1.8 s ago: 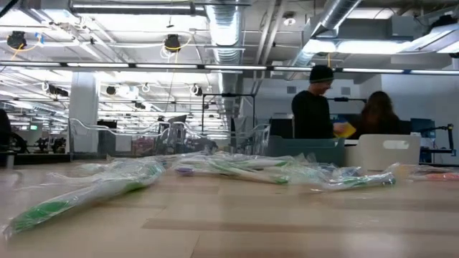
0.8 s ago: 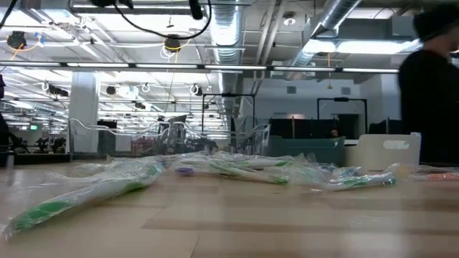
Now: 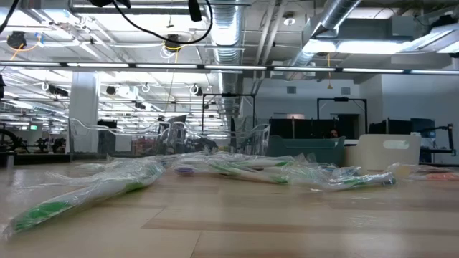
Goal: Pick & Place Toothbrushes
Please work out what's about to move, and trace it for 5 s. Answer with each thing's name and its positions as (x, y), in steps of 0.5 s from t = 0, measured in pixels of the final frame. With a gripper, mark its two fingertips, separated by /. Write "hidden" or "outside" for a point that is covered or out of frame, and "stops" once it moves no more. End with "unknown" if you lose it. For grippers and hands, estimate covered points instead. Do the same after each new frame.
wrapped toothbrush: hidden hidden hidden hidden hidden hidden hidden hidden (335, 79) (360, 98) (363, 115)
robot's right gripper: outside outside outside outside outside outside outside (274, 25)/(274, 25) (338, 78)/(339, 79) (355, 94)/(356, 94) (365, 112)/(367, 112)

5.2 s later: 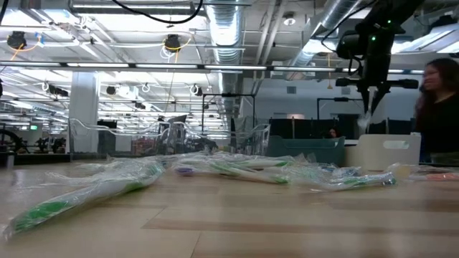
wrapped toothbrush: (364, 121) (370, 127) (369, 129) (370, 131) hidden hidden hidden hidden hidden hidden hidden
robot's left gripper: outside outside outside outside outside outside outside outside outside (174, 28)/(173, 6) (178, 29)/(177, 8)
robot's right gripper: (367, 115)/(368, 115) (371, 120)/(372, 120) (370, 119)/(372, 119) (371, 120)/(374, 120) (366, 120)/(379, 121) (357, 117)/(375, 119) (325, 87)/(338, 94) (327, 33)/(334, 50) (366, 16)/(363, 41) (437, 85)/(420, 99) (399, 172)/(387, 173)

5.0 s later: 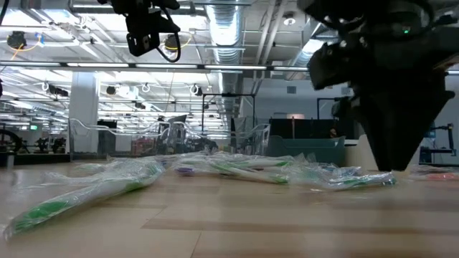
wrapped green and white toothbrush: (354, 182) (354, 182) (354, 182) (331, 182) (330, 181) (313, 126) (293, 59) (294, 26) (302, 27) (330, 70) (354, 105)
robot's left gripper: (178, 29)/(177, 8) (180, 29)/(179, 8) (181, 29)/(180, 9) (180, 30)/(180, 9) (181, 31)/(181, 11) (180, 32)/(180, 12) (182, 33)/(182, 14) (199, 11)/outside outside outside outside
robot's right gripper: (399, 172)/(387, 173) (383, 156)/(372, 157) (371, 169)/(357, 169) (375, 194)/(343, 189) (359, 203)/(354, 202) (337, 142)/(336, 142) (289, 51)/(289, 51) (289, 29)/(290, 30) (285, 1)/(285, 1) (326, 66)/(327, 66) (360, 108)/(361, 108)

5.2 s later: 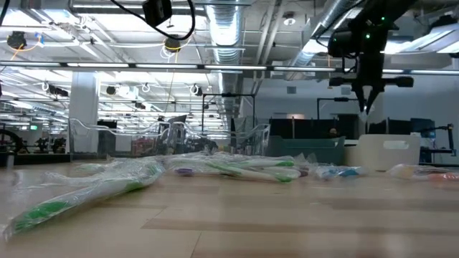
wrapped green and white toothbrush: (364, 116) (369, 128) hidden hidden hidden hidden hidden hidden hidden hidden hidden
robot's left gripper: outside outside outside outside outside outside (213, 3)/outside (212, 8)/outside (215, 4)/outside stops
robot's right gripper: (363, 114)/(364, 114) (374, 129)/(374, 129) (365, 138)/(366, 138) (360, 138)/(368, 138) (338, 109)/(351, 114) (330, 56)/(340, 65) (333, 46)/(340, 54) (375, 94)/(382, 95) (382, 120)/(391, 117) (383, 127)/(397, 120) (387, 132)/(398, 126)

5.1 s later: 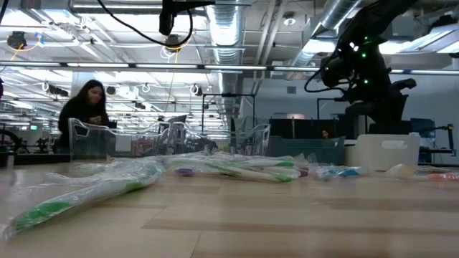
robot's right gripper: (387, 133)/(396, 127) (393, 141)/(404, 134) (400, 147)/(411, 138) (400, 146)/(408, 140) (401, 145)/(407, 141) (403, 144)/(407, 141) (403, 144)/(407, 141) (402, 144)/(406, 141) (402, 144)/(406, 141) (406, 139)/(408, 137) (405, 132)/(406, 131)

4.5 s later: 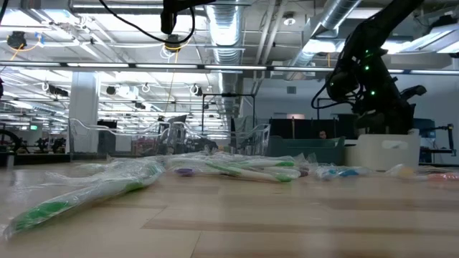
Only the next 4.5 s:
wrapped green and white toothbrush: (394, 147) (394, 143) (396, 139) (384, 131) (368, 126) (363, 126) (364, 127) (364, 127) (375, 134) (392, 145)
robot's right gripper: (406, 139)/(408, 137) (405, 132)/(406, 131) (403, 126)/(404, 126) (394, 112)/(394, 112) (375, 106)/(375, 106) (371, 112)/(371, 112) (375, 113)/(375, 113) (371, 113)/(371, 113) (371, 114)/(375, 112) (365, 112)/(371, 110)

